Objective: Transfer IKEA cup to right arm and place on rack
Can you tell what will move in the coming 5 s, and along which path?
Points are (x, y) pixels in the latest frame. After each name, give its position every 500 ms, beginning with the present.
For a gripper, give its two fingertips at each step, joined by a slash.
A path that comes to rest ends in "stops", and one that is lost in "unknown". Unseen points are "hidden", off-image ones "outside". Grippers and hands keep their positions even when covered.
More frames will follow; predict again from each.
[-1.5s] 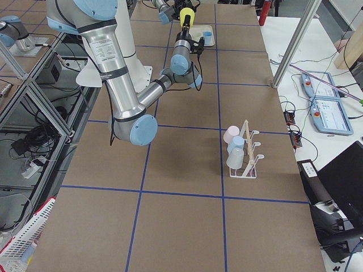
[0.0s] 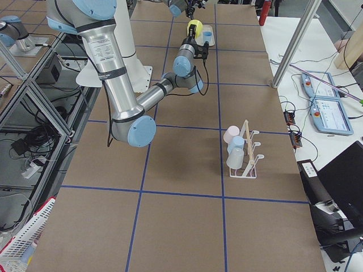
yellow cup: (195, 29) (212, 52) (228, 71) (244, 88) (255, 103) (257, 112) (259, 121) (260, 128) (258, 130) (256, 132) (255, 134)
robot's left gripper: (193, 20)/(204, 9) (201, 25)/(210, 16) (210, 25)/(216, 22) (211, 20)/(215, 21) (210, 18)/(213, 21) (210, 18)/(213, 21) (210, 18)/(213, 21) (210, 18)/(213, 21) (210, 19)/(213, 22) (206, 19)/(208, 23) (199, 22)/(201, 27)
robot's right gripper: (195, 27)/(194, 38) (210, 46)/(211, 58) (229, 65)/(231, 76) (241, 81)/(244, 92) (254, 96)/(260, 106) (265, 111)/(270, 121) (263, 118)/(268, 128) (260, 120)/(265, 130) (257, 122)/(262, 133) (253, 124)/(258, 135) (252, 121)/(259, 135)

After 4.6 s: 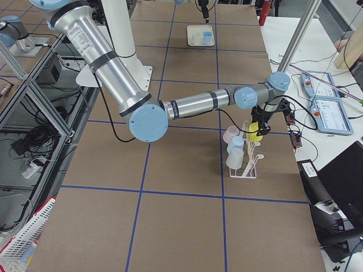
cream white cup: (196, 38) (196, 38) (196, 38) (196, 37) (197, 33) (197, 30) (195, 29) (194, 29) (193, 28) (197, 22) (196, 19)
robot's left gripper: (204, 19)/(206, 23) (198, 24)/(200, 29) (194, 29)/(195, 34) (194, 32)/(195, 36) (192, 32)/(192, 32) (195, 25)/(195, 25) (194, 30)/(194, 30) (189, 31)/(189, 31) (190, 28)/(190, 28) (193, 23)/(193, 23) (191, 18)/(191, 18)
robot's right gripper: (253, 124)/(258, 135) (253, 120)/(259, 134) (254, 117)/(260, 131) (259, 110)/(266, 124) (256, 94)/(262, 110) (234, 77)/(237, 92) (218, 56)/(217, 71) (206, 38)/(204, 55) (193, 30)/(193, 46) (186, 25)/(186, 40) (186, 19)/(185, 33)

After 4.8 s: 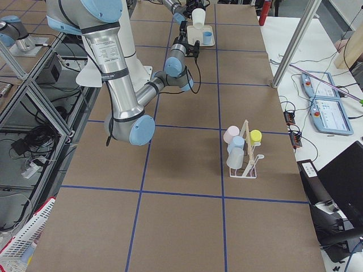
cream white cup: (199, 18) (194, 19) (191, 20) (190, 20) (188, 21) (190, 23) (194, 27) (203, 37) (225, 63) (247, 89) (255, 106)
robot's left gripper: (193, 20)/(193, 20) (188, 19)/(188, 19) (184, 21)/(185, 21) (182, 21)/(182, 21) (182, 21)/(182, 21) (181, 21)/(182, 21) (181, 18)/(191, 13) (192, 21)/(202, 13) (205, 22)/(212, 17) (212, 23)/(218, 20) (213, 22)/(219, 21)
robot's right gripper: (186, 22)/(185, 36) (186, 18)/(185, 32) (186, 17)/(185, 31) (187, 17)/(186, 30) (187, 18)/(187, 30) (187, 18)/(186, 29) (187, 18)/(187, 28) (201, 31)/(201, 42) (226, 51)/(227, 64) (246, 80)/(249, 91) (268, 107)/(274, 118)

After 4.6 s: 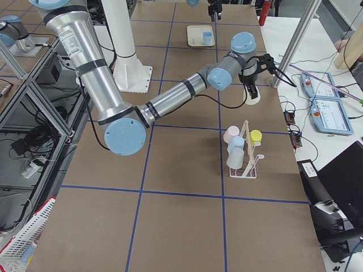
cream white cup: (252, 95) (256, 109) (261, 124) (265, 138) (263, 141) (260, 143) (258, 145) (256, 147) stops
robot's left gripper: (213, 22)/(219, 20) (213, 21)/(219, 20) (213, 21)/(218, 20) (213, 21)/(218, 20) (213, 21)/(218, 20) (213, 21)/(218, 20) (213, 21)/(218, 20) (213, 21)/(218, 20) (212, 22)/(216, 22) (207, 26)/(211, 30) (203, 29)/(206, 34)
robot's right gripper: (249, 87)/(254, 98) (271, 113)/(278, 124) (269, 127)/(275, 138) (265, 132)/(271, 142) (263, 134)/(269, 145) (260, 136)/(266, 147) (257, 137)/(262, 148) (255, 138)/(260, 149) (255, 133)/(263, 148) (257, 123)/(265, 138) (256, 121)/(263, 136)

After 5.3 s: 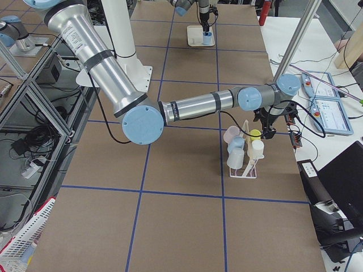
light blue cup: (207, 38) (206, 36) (208, 32) (208, 28) (203, 27) (199, 26) (195, 24) (191, 21) (187, 19) stops
robot's left gripper: (203, 31)/(206, 35) (204, 34)/(204, 34) (207, 25)/(207, 25) (202, 30)/(202, 30) (194, 35)/(194, 35) (196, 26)/(196, 25) (194, 23)/(194, 23) (186, 24)/(186, 23) (181, 22)/(182, 21) stops
robot's right gripper: (255, 122)/(262, 137) (254, 115)/(261, 130) (241, 83)/(244, 98) (225, 53)/(224, 69) (211, 38)/(209, 55) (198, 32)/(197, 49) (192, 26)/(191, 42) (189, 18)/(189, 34) (188, 15)/(188, 31) (187, 14)/(187, 30) (187, 14)/(186, 29)

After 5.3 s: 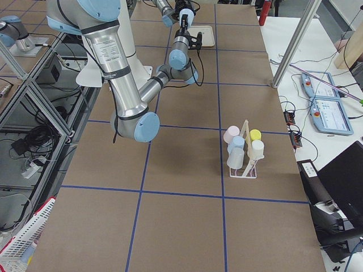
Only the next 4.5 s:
light blue cup: (187, 18) (187, 18) (202, 32) (220, 47) (238, 69) (255, 102) (264, 129) (269, 153) (272, 157) (273, 154)
robot's left gripper: (181, 21)/(181, 21) (179, 21)/(183, 19) (185, 19)/(196, 9) (195, 26)/(203, 17) (210, 20)/(214, 17) (216, 10)/(217, 12) (216, 3)/(214, 8) stops
robot's right gripper: (186, 15)/(186, 27) (186, 15)/(186, 26) (192, 18)/(192, 29) (217, 33)/(217, 46) (240, 57)/(240, 70) (255, 90)/(257, 102) (268, 127)/(273, 139) (271, 149)/(276, 162) (273, 151)/(279, 163) (273, 145)/(277, 158)

